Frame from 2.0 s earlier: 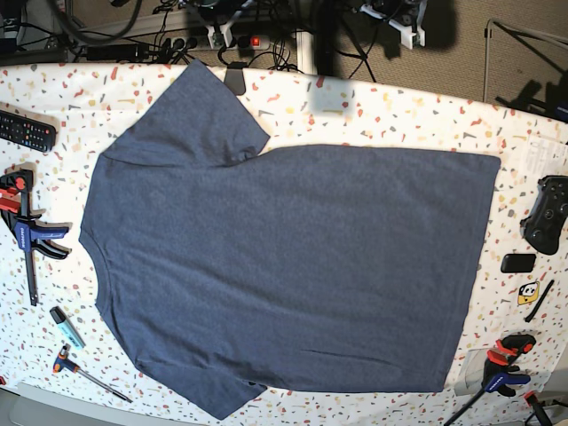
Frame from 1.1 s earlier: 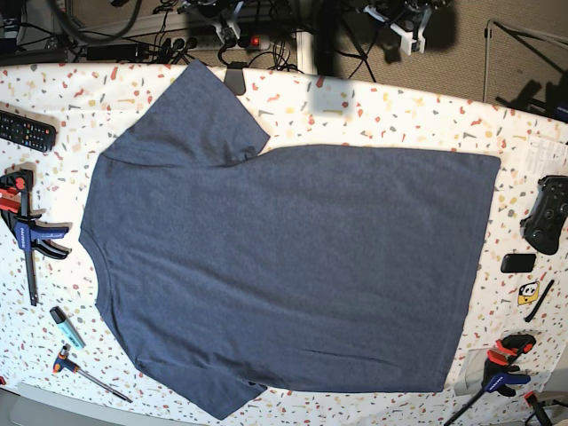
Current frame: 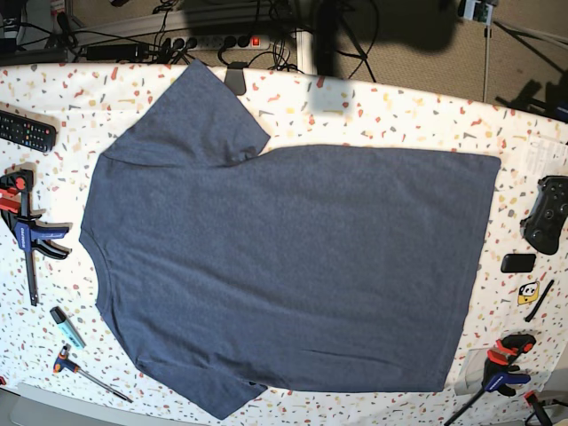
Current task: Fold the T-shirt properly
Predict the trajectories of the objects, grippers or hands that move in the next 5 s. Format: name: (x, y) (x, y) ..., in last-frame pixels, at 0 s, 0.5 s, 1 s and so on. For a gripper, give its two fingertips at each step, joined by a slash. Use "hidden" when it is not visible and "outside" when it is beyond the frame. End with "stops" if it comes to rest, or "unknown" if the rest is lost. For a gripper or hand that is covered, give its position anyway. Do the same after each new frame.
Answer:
robot's left gripper: (458, 18)/(442, 14) (497, 71)/(480, 61) (526, 130)/(510, 115) (495, 161)/(484, 142) (491, 158)/(482, 140) (485, 172)/(477, 155) (492, 177)/(484, 161) (480, 154)/(475, 135) (476, 190)/(470, 170) (475, 181)/(468, 163) (478, 190)/(471, 172)
robot's right gripper: outside (145, 34)/(130, 48) (133, 51)/(119, 67) (123, 65)/(108, 80) (121, 67)/(106, 82) (121, 67)/(106, 82) (118, 66)/(103, 80) (113, 71)/(97, 85) (118, 69)/(101, 83) stops

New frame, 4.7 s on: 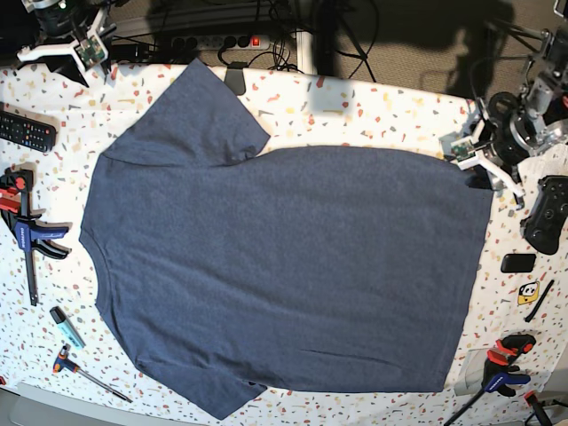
robot's left gripper: (472, 188)/(465, 170) (480, 188)/(474, 170) (475, 173)/(474, 172) (455, 170)/(455, 169) (458, 168)/(457, 167) (459, 170)/(458, 169) (459, 170)/(458, 169) (457, 170)/(456, 169) (457, 170)/(456, 169) (457, 170)/(457, 169) (475, 170)/(474, 169)
robot's right gripper: (118, 69)/(101, 83) (118, 70)/(101, 83) (118, 69)/(101, 83) (136, 89)/(112, 116) (162, 103)/(151, 131) (159, 98)/(148, 125) (154, 86)/(143, 111) (144, 90)/(134, 115) (158, 113)/(148, 138) (182, 119)/(177, 132) (153, 125)/(152, 126)

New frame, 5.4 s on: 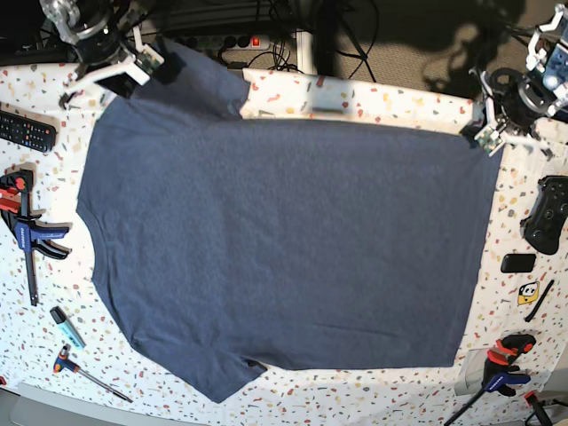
blue-grey T-shirt: (279, 230) (289, 203) (292, 200) (292, 200) (292, 200) (291, 199) (289, 198) (286, 208) (280, 230) (279, 236) (278, 237)
robot's left gripper: (486, 144)/(485, 143) (503, 117)/(502, 116) (498, 117)/(497, 117) (498, 117)/(497, 117) (499, 129)/(498, 128) (500, 128)/(499, 127) (500, 128)/(499, 127) (506, 155)/(505, 154) (510, 186)/(509, 185) (510, 201)/(509, 200) (499, 199)/(498, 198)
robot's right gripper: (134, 94)/(133, 95) (126, 46)/(126, 47) (135, 47)/(121, 63) (147, 40)/(132, 65) (151, 66)/(134, 90) (155, 59)/(141, 79) (156, 67)/(152, 73) (131, 111)/(130, 112) (127, 160)/(127, 161) (126, 178)/(126, 179) (128, 173)/(127, 174)

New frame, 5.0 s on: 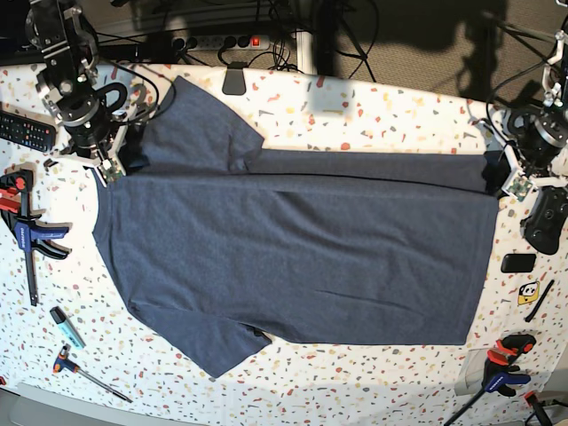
robot's left gripper: (499, 198)/(498, 197) (518, 219)/(501, 208) (522, 213)/(506, 203) stops
robot's right gripper: (127, 174)/(126, 175) (138, 169)/(117, 184) (149, 189)/(126, 207) (179, 88)/(160, 110) (203, 55)/(192, 80) (200, 72)/(188, 96) (196, 76)/(186, 97) (193, 73)/(182, 94) (194, 67)/(183, 88) (188, 70)/(178, 88) (185, 76)/(180, 84)

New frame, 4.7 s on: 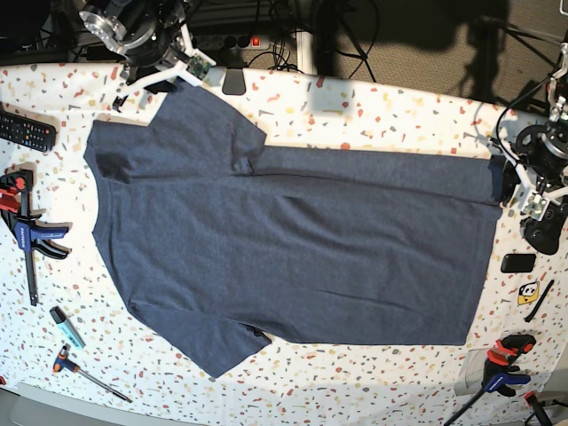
robot's left gripper: (521, 212)/(504, 203) (521, 212)/(504, 203) (521, 212)/(504, 203) (521, 212)/(504, 203) (521, 212)/(504, 203) (521, 212)/(504, 203) (521, 212)/(504, 203) (521, 212)/(504, 203) (520, 212)/(503, 203) (497, 204)/(482, 194) (479, 208)/(478, 208)
robot's right gripper: (187, 74)/(179, 88) (194, 67)/(183, 85) (189, 74)/(179, 91) (179, 118)/(179, 119) (208, 176)/(208, 177) (248, 220)/(247, 221) (256, 241)/(256, 242) (252, 247)/(251, 247) (245, 245)/(219, 261) (220, 172)/(209, 181) (169, 175)/(169, 175)

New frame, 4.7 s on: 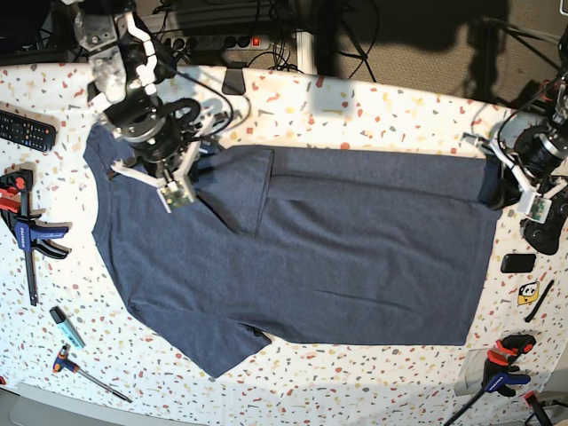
blue-grey T-shirt: (283, 245) (282, 239) (281, 234) (275, 206) (281, 187) (292, 185) (292, 185) (292, 186) stops
robot's left gripper: (492, 207)/(491, 207) (474, 201)/(474, 201) (466, 174)/(465, 174) (458, 130)/(458, 130) (496, 133)/(495, 133) (527, 262)/(508, 258) (501, 304)/(485, 303) (486, 281)/(469, 279) (475, 284)/(473, 284) (487, 282)/(487, 282) (487, 280)/(487, 280)
robot's right gripper: (199, 187)/(199, 187) (158, 171)/(158, 171) (152, 138)/(152, 138) (139, 99)/(139, 99) (121, 101)/(121, 101) (118, 176)/(94, 183) (123, 172)/(100, 179) (122, 168)/(99, 175) (123, 176)/(100, 183) (118, 241)/(95, 245) (165, 287)/(135, 295)

